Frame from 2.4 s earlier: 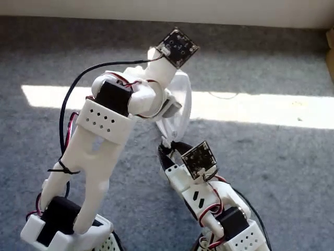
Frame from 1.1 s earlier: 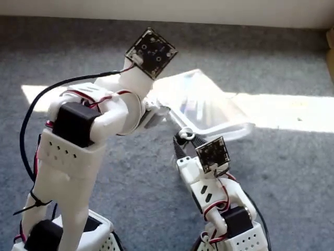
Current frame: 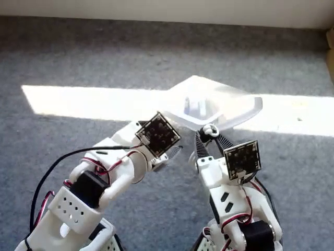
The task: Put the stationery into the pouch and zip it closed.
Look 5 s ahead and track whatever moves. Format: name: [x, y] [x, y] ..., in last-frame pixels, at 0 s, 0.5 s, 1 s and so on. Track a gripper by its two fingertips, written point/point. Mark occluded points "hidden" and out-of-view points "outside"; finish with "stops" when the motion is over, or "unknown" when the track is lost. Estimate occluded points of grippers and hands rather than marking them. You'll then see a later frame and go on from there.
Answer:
translucent white zipper pouch: [209, 104] [210, 107] [210, 112] [208, 119] [206, 120] [205, 116] [203, 113] [197, 115] [191, 115] [187, 112] [183, 110]
green and white marker: [193, 107] [193, 109] [192, 113] [191, 118] [190, 119] [190, 116] [189, 113] hidden hidden hidden hidden
dark blue pen: [187, 107] [187, 109] [186, 112] [184, 117] [184, 119] hidden hidden hidden hidden hidden hidden
pale blue and cream pen: [202, 105] [202, 107] [201, 111] [199, 116] [198, 117] [197, 114] [196, 112] hidden hidden hidden hidden
beige pen: [210, 104] [210, 105] [210, 108] [207, 113] [206, 113] hidden hidden hidden hidden hidden hidden
left gripper: [163, 120]/[183, 147] [175, 122]/[194, 148] [185, 126]/[200, 148] [189, 131]/[198, 148] [193, 134]/[195, 143] [192, 132]/[192, 135] [187, 129]/[188, 132] [180, 131]/[182, 134] [171, 129]/[173, 132] [160, 121]/[163, 124] [145, 112]/[149, 114]
right gripper: [198, 131]/[212, 131] [200, 134]/[214, 134] [197, 140]/[211, 140] [190, 150]/[205, 146] [190, 151]/[206, 147] [201, 141]/[216, 138] [216, 128]/[230, 125] [224, 121]/[237, 118] [229, 117]/[242, 115] [233, 112]/[247, 111] [233, 112]/[246, 111]

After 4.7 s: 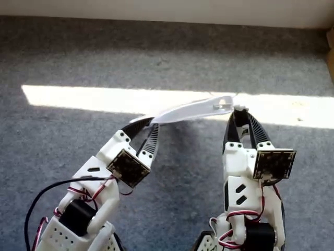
translucent white zipper pouch: [186, 111] [182, 109] [187, 121] [192, 134] [194, 137] [185, 135] [184, 139] [186, 143] [188, 147] [196, 159] [197, 162]
green and white marker: hidden hidden hidden hidden [177, 143] [167, 138] [165, 143] [167, 145] [168, 148] [178, 153] [180, 155]
dark blue pen: hidden hidden hidden hidden [174, 146] [164, 142] [163, 147] [165, 150] [166, 153] [177, 161] [179, 163]
pale blue and cream pen: hidden hidden hidden hidden [184, 138] [174, 132] [170, 137] [172, 140] [175, 143] [189, 151] [192, 153]
beige pen: hidden hidden hidden hidden [191, 129] [182, 125] [181, 129] [184, 133] [188, 136] [198, 147] [200, 150]
left gripper: [155, 117]/[158, 120] [139, 109]/[143, 110] [129, 106]/[133, 108] [120, 104]/[123, 105] [115, 103]/[118, 104] stops
right gripper: [233, 112]/[246, 111] [233, 112]/[246, 111] [236, 111]/[247, 111] [238, 110]/[249, 111] [244, 107]/[252, 110] [237, 116]/[247, 118] [232, 116]/[242, 118] [235, 118]/[245, 120] [240, 123]/[250, 122] [245, 136]/[264, 136] [244, 129]/[255, 129]

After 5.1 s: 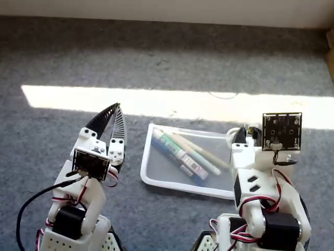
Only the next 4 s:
left gripper: [117, 102]/[120, 104] [117, 101]/[120, 102] [112, 113]/[115, 114] [107, 131]/[109, 132] [101, 150]/[104, 150] [95, 168]/[99, 168] stops
right gripper: [244, 127]/[252, 127] [244, 127]/[250, 127] [230, 149]/[234, 149] [226, 153]/[231, 153] [223, 156]/[227, 156] [219, 159]/[223, 159] stops

